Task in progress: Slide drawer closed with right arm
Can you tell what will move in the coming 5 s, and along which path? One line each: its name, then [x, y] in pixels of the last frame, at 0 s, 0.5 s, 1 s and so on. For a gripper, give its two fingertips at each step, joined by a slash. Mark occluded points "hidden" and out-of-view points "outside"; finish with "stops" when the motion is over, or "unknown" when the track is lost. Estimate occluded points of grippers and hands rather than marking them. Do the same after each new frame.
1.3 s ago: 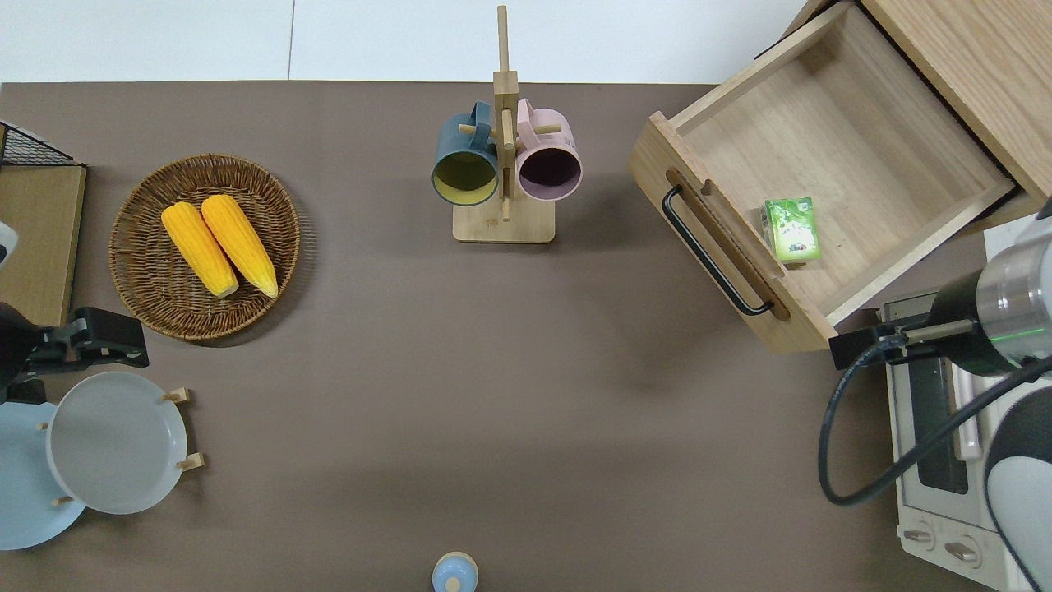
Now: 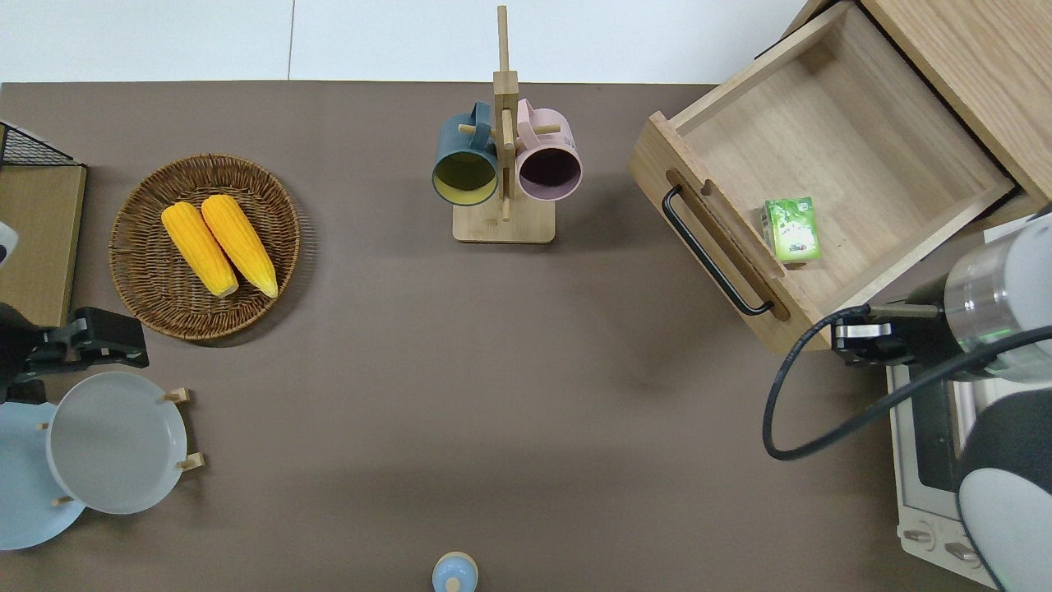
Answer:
wooden drawer with black handle: [828, 174] [828, 174] [828, 174] [828, 174] [828, 174] [828, 174] [834, 170] [841, 164] [870, 144] [917, 111] [957, 83]
small green carton: [791, 229] [791, 229] [791, 229] [791, 229] [791, 229] [791, 229] hidden hidden hidden [881, 164] hidden
robot's right gripper: [857, 357]/[851, 356] [772, 387]/[769, 386] [686, 378]/[683, 375] [656, 367]/[654, 366] [661, 342]/[660, 340] [664, 321]/[663, 321] [668, 311]/[668, 311] [685, 298]/[685, 298] [721, 267]/[721, 267] [772, 233]/[772, 232] [822, 210]/[822, 210]

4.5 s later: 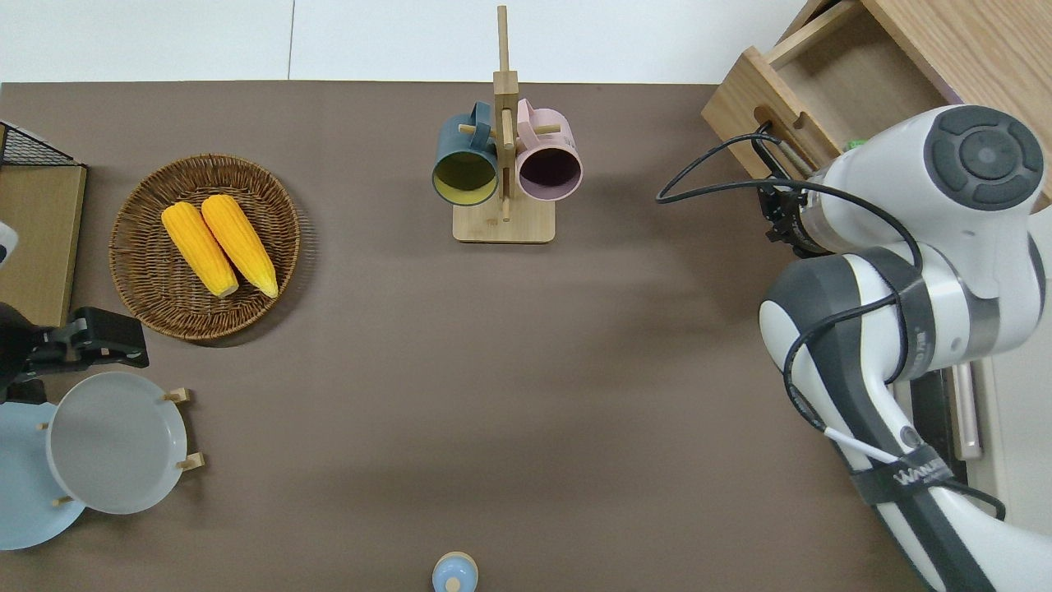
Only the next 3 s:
wooden drawer with black handle: [920, 109] [959, 81] [994, 57] [1000, 52] stops
robot's right gripper: [775, 231]/[775, 231] [826, 209]/[825, 209] [865, 193]/[865, 193] [875, 189]/[875, 189] [835, 199]/[833, 198] [831, 245]/[793, 237] [887, 267]/[803, 275]

